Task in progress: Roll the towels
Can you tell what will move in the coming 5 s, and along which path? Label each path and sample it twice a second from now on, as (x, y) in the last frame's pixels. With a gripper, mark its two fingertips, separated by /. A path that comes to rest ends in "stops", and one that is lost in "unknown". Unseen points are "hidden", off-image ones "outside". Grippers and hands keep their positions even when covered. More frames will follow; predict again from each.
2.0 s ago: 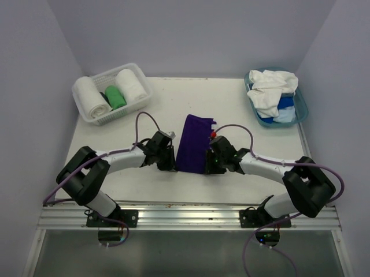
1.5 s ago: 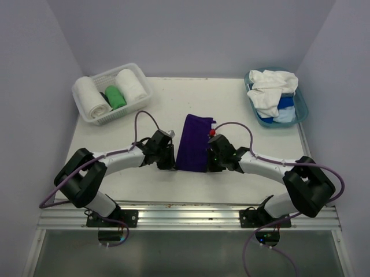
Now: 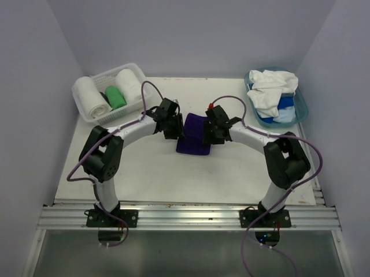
purple towel: (195, 136) (195, 135) (195, 139) (192, 148) (191, 153) (193, 152) (192, 152) (189, 156) (188, 158) stops
robot's left gripper: (178, 138)/(185, 136) (181, 140)/(183, 140) (186, 141)/(187, 141) (178, 153)/(179, 152) (168, 147)/(180, 146) (152, 145)/(162, 141) (154, 157)/(163, 153) (164, 159)/(176, 152) (172, 160)/(173, 160) stops
robot's right gripper: (204, 143)/(212, 143) (205, 138)/(208, 138) (203, 141)/(204, 141) (195, 161)/(196, 160) (187, 164)/(197, 159) (181, 174)/(191, 164) (185, 166)/(185, 166) (183, 169)/(183, 169) (182, 171)/(185, 168) (172, 169)/(181, 160) (176, 168)/(176, 168)

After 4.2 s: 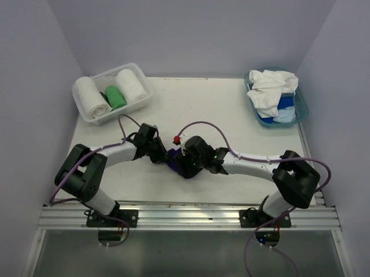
purple towel: (188, 159) (188, 159) (188, 158) (192, 157) (195, 157) stops
robot's left gripper: (172, 160)/(172, 160) (171, 161)/(171, 161) (164, 160)/(172, 155) (163, 156)/(171, 150) (174, 150)/(178, 148) (181, 147)/(185, 145) (184, 149)/(187, 148) (185, 149)/(187, 148) (185, 149)/(188, 148) (185, 149)/(189, 147) (175, 144)/(186, 138)
robot's right gripper: (179, 173)/(187, 165) (171, 171)/(178, 163) (176, 166)/(176, 165) (182, 162)/(182, 161) (186, 161)/(186, 161) (187, 162)/(187, 162) (186, 160)/(192, 162) (189, 159)/(197, 157) (188, 165)/(196, 161) (189, 166)/(198, 162) (192, 163)/(193, 163)

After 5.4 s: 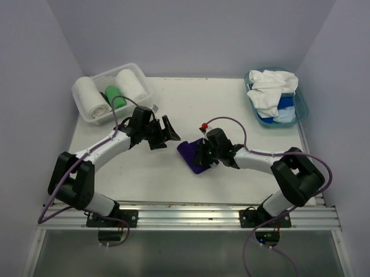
purple towel: (197, 156) (197, 161) (197, 163) (197, 163) (196, 163) (192, 163) stops
robot's left gripper: (167, 146)/(180, 139) (173, 155)/(186, 149) (180, 158)/(188, 154) (183, 157)/(187, 155) (182, 158)/(186, 156) (178, 160)/(182, 159) (178, 161)/(182, 159) (178, 161)/(181, 159) (177, 161)/(181, 159) (171, 161)/(183, 155) (169, 162)/(181, 155)
robot's right gripper: (192, 162)/(193, 162) (192, 166)/(193, 167) (191, 166)/(192, 166) (196, 156)/(206, 158) (205, 164)/(214, 165) (206, 161)/(206, 161) (199, 157)/(211, 154) (182, 169)/(192, 158) (183, 173)/(189, 164) (187, 168)/(188, 168) (186, 165)/(187, 165)

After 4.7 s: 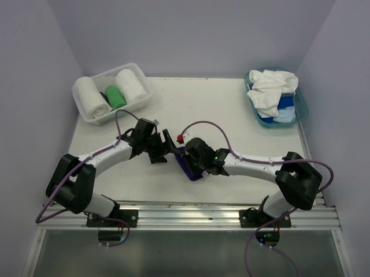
purple towel: (191, 163) (190, 163) (186, 165) (185, 165) (185, 164) (185, 161) (184, 159) (183, 160) (183, 160) (180, 156) (167, 129)
robot's left gripper: (167, 160)/(180, 153) (171, 162)/(183, 154) (179, 161)/(184, 157) (178, 161)/(183, 158) (176, 161)/(181, 158) (173, 162)/(183, 155) (175, 162)/(187, 152) (177, 163)/(188, 154) (177, 165)/(189, 155) (180, 163)/(186, 158) (177, 152)/(181, 149)
robot's right gripper: (188, 167)/(189, 166) (186, 165)/(187, 164) (183, 166)/(189, 166) (176, 168)/(188, 160) (178, 174)/(188, 164) (184, 168)/(187, 165) (185, 162)/(187, 161) (182, 163)/(184, 163) (182, 162)/(184, 163) (182, 163)/(184, 164) (186, 151)/(195, 152)

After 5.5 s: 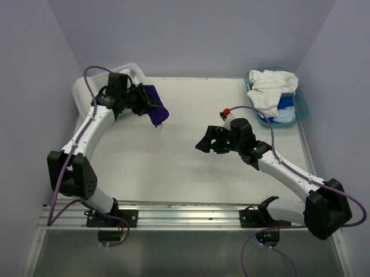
purple towel: (154, 105) (132, 91) (115, 84) (111, 86) (108, 90) stops
robot's left gripper: (155, 110)/(160, 106) (126, 80)/(131, 76) (117, 87)/(122, 83) (111, 90)/(115, 86) (107, 94)/(112, 91) (106, 98)/(116, 91) (104, 97)/(117, 87) (99, 88)/(113, 78) (148, 101)/(164, 99) (153, 123)/(169, 122) (150, 129)/(166, 129)
robot's right gripper: (196, 146)/(209, 146) (197, 149)/(211, 148) (194, 150)/(208, 150) (192, 151)/(206, 151) (191, 152)/(204, 152) (191, 152)/(204, 152) (190, 151)/(203, 151) (193, 148)/(207, 148) (216, 120)/(236, 119) (257, 89)/(272, 98) (264, 95)/(265, 95)

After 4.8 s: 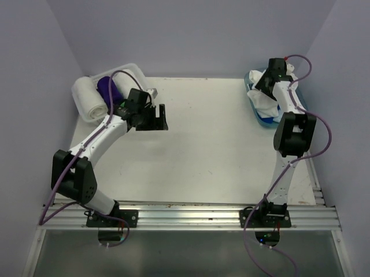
loose white towel: (271, 91) (270, 81) (269, 74) (250, 79) (192, 121) (185, 134) (180, 143) stops
light blue towel: (285, 114) (287, 114) (288, 114) (289, 113) (290, 113) (290, 113) (290, 112) (291, 112) stops
robot's left gripper: (151, 129)/(167, 128) (150, 127)/(166, 128) (150, 126)/(166, 126) (145, 125)/(162, 123) (121, 115)/(138, 109) (140, 139)/(156, 135) (169, 151)/(170, 151) (177, 146)/(177, 146) (176, 150)/(189, 150) (150, 156)/(161, 154) (148, 163)/(159, 160)
robot's right gripper: (260, 90)/(272, 97) (269, 89)/(269, 89) (293, 38)/(293, 38) (257, 38)/(257, 38) (182, 115)/(190, 114) (205, 132)/(220, 134) (231, 131)/(245, 134) (247, 111)/(256, 115) (238, 113)/(252, 118) (191, 157)/(207, 155) (178, 177)/(193, 173)

